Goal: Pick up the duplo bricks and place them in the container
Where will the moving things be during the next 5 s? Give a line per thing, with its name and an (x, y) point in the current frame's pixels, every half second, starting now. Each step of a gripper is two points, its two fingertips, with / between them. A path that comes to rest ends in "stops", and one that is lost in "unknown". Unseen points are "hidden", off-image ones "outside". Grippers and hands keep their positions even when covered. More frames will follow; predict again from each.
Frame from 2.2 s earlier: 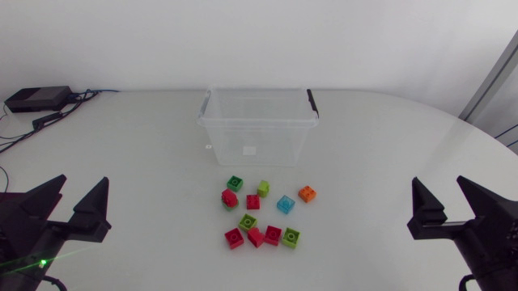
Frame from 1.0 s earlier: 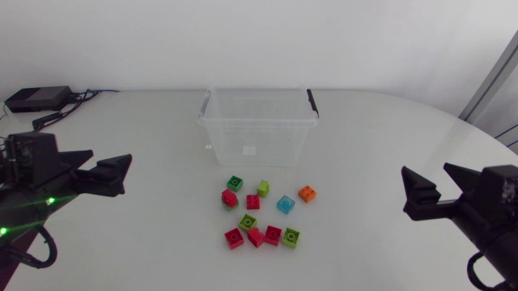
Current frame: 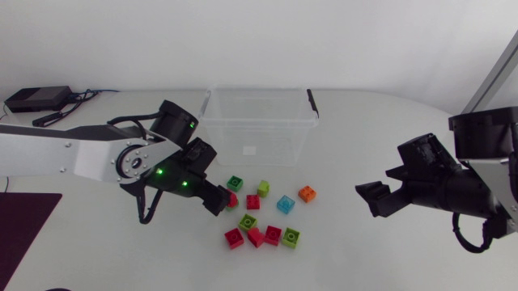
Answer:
red duplo brick: (229, 197) hidden hidden hidden (222, 130) hidden hidden (252, 148) stops
orange duplo brick: (307, 193) (307, 193) (307, 193) (307, 193) (307, 193) (309, 190) (310, 178) (309, 127) (293, 97) (278, 111) (265, 137)
robot's left gripper: (206, 189)/(230, 207) (220, 192)/(238, 208) (226, 200)/(234, 207) (224, 166)/(233, 173) (220, 124)/(229, 129) (219, 99)/(230, 103) (221, 98)/(239, 103) (196, 101)/(220, 113) (199, 173)/(215, 195) (214, 199)/(226, 221) (225, 199)/(234, 216)
robot's right gripper: (352, 193)/(384, 177) (342, 202)/(371, 184) (331, 203)/(357, 184) (306, 207)/(329, 189) (302, 206)/(322, 190) (302, 203)/(311, 196) (308, 195)/(317, 188) (306, 139)/(316, 132) (288, 110)/(298, 105) (277, 107)/(296, 98) (285, 131)/(312, 114)

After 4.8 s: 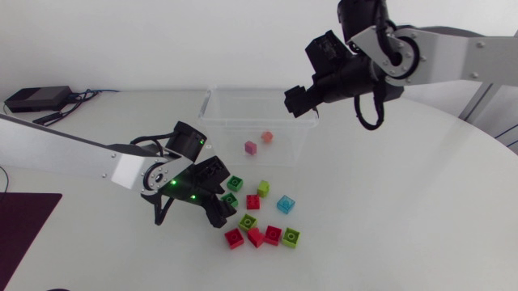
dark green duplo brick: (230, 201) (230, 200) (220, 171) (215, 119) (224, 97) (234, 112) (233, 137) stops
translucent blue duplo brick: (285, 205) (285, 205) (285, 205) (285, 204) (286, 201) (296, 178) (307, 126) (291, 100) (282, 101) (274, 137) (278, 137)
robot's left gripper: (223, 196)/(235, 217) (228, 203)/(233, 212) (218, 177)/(224, 187) (210, 115)/(219, 123) (220, 101)/(230, 106) (224, 97)/(243, 106) (203, 95)/(227, 109) (206, 161)/(222, 180) (221, 182)/(236, 200) (225, 176)/(241, 190) (229, 182)/(237, 188)
robot's right gripper: (283, 109)/(309, 96) (295, 194)/(318, 169) (289, 223)/(308, 199) (279, 220)/(296, 200) (282, 213)/(289, 204) (299, 194)/(306, 185) (305, 131)/(314, 123) (288, 106)/(297, 100) (281, 103)/(297, 94) (281, 120)/(306, 104) (280, 187)/(300, 164)

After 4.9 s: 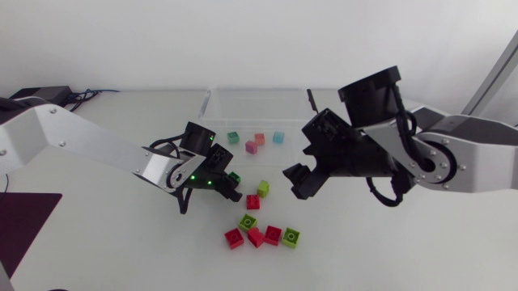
dark green duplo brick: (232, 179) (228, 160) (226, 131) (237, 101) (246, 99) (229, 151) stops
lime green duplo brick: (263, 188) (263, 188) (263, 188) (264, 188) (268, 188) (295, 150) (292, 103) (286, 91) (284, 102) (283, 120) (283, 137)
red duplo brick: (234, 238) (234, 238) (234, 238) (234, 238) (234, 238) (234, 238) (234, 238) (234, 238) (232, 232) (229, 223) (226, 214)
robot's left gripper: (229, 181)/(238, 188) (225, 170)/(233, 177) (224, 128)/(233, 135) (235, 104)/(244, 111) (242, 103)/(252, 109) (221, 97)/(245, 111) (190, 144)/(212, 168) (210, 210)/(223, 247) (223, 226)/(233, 260) (231, 229)/(238, 252) (228, 220)/(232, 231)
robot's right gripper: (282, 178)/(304, 156) (273, 207)/(288, 184) (262, 200)/(276, 179) (262, 199)/(270, 185) (268, 197)/(273, 189) (292, 161)/(299, 152) (289, 115)/(296, 108) (283, 98)/(291, 92) (282, 106)/(301, 92) (290, 157)/(309, 136) (276, 211)/(289, 184)

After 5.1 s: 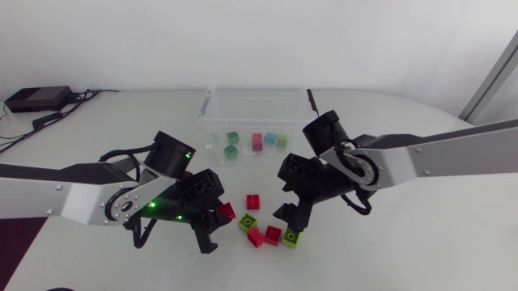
red duplo brick: (225, 213) (213, 163) (206, 134) (205, 112) (231, 101) (248, 142) (247, 141) stops
red duplo brick: (253, 202) (253, 202) (253, 202) (252, 205) (258, 195) (281, 155) (275, 148) (270, 141) (265, 136) stops
robot's left gripper: (225, 214)/(229, 225) (212, 172)/(218, 182) (207, 132)/(215, 141) (206, 115)/(214, 124) (229, 105)/(238, 112) (228, 99)/(248, 114) (200, 123)/(220, 153) (226, 185)/(231, 222) (244, 204)/(240, 239) (250, 217)/(241, 244) (252, 223)/(248, 234)
robot's right gripper: (274, 220)/(285, 193) (259, 215)/(267, 189) (253, 217)/(258, 194) (255, 217)/(257, 205) (262, 207)/(264, 197) (283, 168)/(287, 158) (284, 103)/(292, 95) (274, 97)/(282, 92) (276, 101)/(299, 86) (293, 170)/(315, 149) (293, 227)/(310, 200)

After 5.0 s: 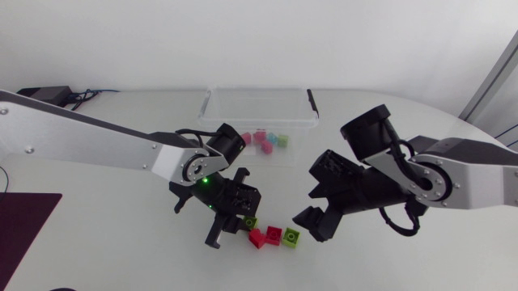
orange duplo brick: (259, 138) (259, 138) (259, 138) (259, 138) (260, 138) (260, 138) (258, 147) stops
dark green duplo brick: hidden (233, 137) (233, 137) (233, 137) (231, 136) (233, 139) hidden (236, 156) stops
translucent blue duplo brick: (272, 140) (272, 140) (272, 140) (272, 140) (272, 140) (273, 139) (276, 150) stops
lime green duplo brick: (282, 141) (282, 141) (282, 141) (282, 141) (282, 141) (284, 141) (286, 157) stops
red duplo brick: (245, 139) (245, 139) (245, 139) (245, 139) (248, 137) (249, 137) (247, 148) stops
red duplo brick: (261, 135) (261, 135) (261, 135) (261, 135) (261, 135) (261, 135) (259, 144) stops
lime green duplo brick: (249, 223) (227, 184) (225, 116) (236, 102) (234, 146) (254, 156) stops
lime green duplo brick: (291, 238) (291, 238) (291, 238) (300, 227) (316, 176) (306, 96) (283, 98) (280, 84) (285, 61) (262, 86) (279, 141)
robot's left gripper: (252, 223)/(248, 234) (229, 182)/(227, 194) (225, 112)/(230, 123) (233, 99)/(240, 107) (229, 84)/(250, 100) (217, 113)/(242, 130) (222, 150)/(246, 167) (226, 117)/(251, 132) (224, 90)/(253, 104) (194, 143)/(221, 165) (224, 204)/(241, 235)
robot's right gripper: (293, 227)/(310, 200) (289, 257)/(301, 227) (287, 254)/(295, 233) (299, 241)/(303, 229) (313, 189)/(319, 178) (300, 109)/(308, 101) (277, 108)/(285, 103) (275, 90)/(284, 85) (278, 75)/(287, 69) (259, 95)/(268, 90) (282, 96)/(306, 81)

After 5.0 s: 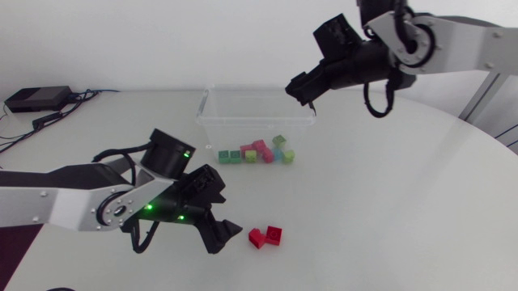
red duplo brick: (257, 238) (257, 238) hidden hidden hidden (230, 152) (226, 117) (231, 96) (233, 126) (231, 135) (230, 136)
red duplo brick: (274, 235) (274, 235) (274, 235) (274, 235) (274, 235) (274, 235) (275, 235) (279, 232) (291, 173) (273, 108) (262, 88)
robot's left gripper: (224, 204)/(241, 235) (240, 205)/(261, 233) (244, 220)/(265, 251) (244, 225)/(262, 250) (246, 235)/(253, 246) (223, 167)/(233, 177) (215, 109)/(226, 116) (222, 97)/(232, 102) (217, 90)/(239, 99) (150, 92)/(183, 104) (117, 112)/(154, 126)
robot's right gripper: (282, 96)/(306, 81) (338, 167)/(362, 149) (338, 189)/(361, 170) (334, 212)/(355, 188) (312, 243)/(326, 213) (281, 256)/(291, 224) (271, 253)/(278, 226) (275, 247)/(278, 235) (289, 207)/(294, 194) (267, 107)/(276, 99) (259, 104)/(271, 94)

